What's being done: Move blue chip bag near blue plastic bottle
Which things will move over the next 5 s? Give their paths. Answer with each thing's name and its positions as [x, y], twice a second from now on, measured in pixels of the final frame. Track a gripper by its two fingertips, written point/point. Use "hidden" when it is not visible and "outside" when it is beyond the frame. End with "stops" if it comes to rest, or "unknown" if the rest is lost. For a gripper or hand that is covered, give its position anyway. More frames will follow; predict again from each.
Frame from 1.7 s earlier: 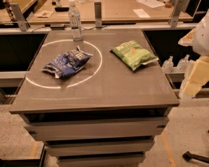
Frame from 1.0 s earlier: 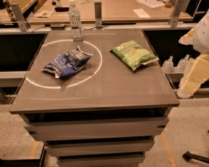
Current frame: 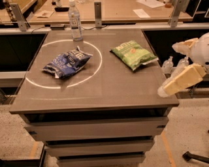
robot gripper: [160, 94]/[173, 47] [155, 89]/[167, 40] [151, 83]/[160, 34] [130, 79]/[148, 35] [108, 74]/[136, 35] [98, 72]/[127, 35] [87, 69]/[117, 34] [79, 66]/[107, 34] [75, 64]/[99, 34] [68, 67]/[88, 37] [67, 71]/[84, 42]

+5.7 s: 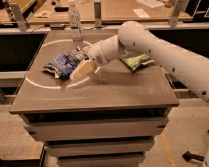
robot gripper: [72, 78]/[84, 49] [76, 76]/[86, 47] [73, 76]/[85, 47] [69, 75]/[83, 48] [72, 64]/[81, 46] [75, 57]/[82, 38] [77, 67]/[88, 33] [77, 71]/[86, 39] [75, 71]/[83, 43] [74, 68]/[80, 47] [76, 58]/[79, 48]

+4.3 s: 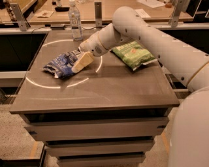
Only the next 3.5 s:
blue chip bag: [67, 64] [67, 62] [68, 60] [69, 55] [71, 48] [72, 44] [73, 42] [73, 40]
robot gripper: [73, 71]/[80, 46] [76, 61]/[79, 47] [78, 52]/[79, 49] [79, 46]/[80, 43] [79, 38]/[80, 36] [80, 36]/[80, 33] [80, 34]/[81, 31] [81, 33]/[82, 30]

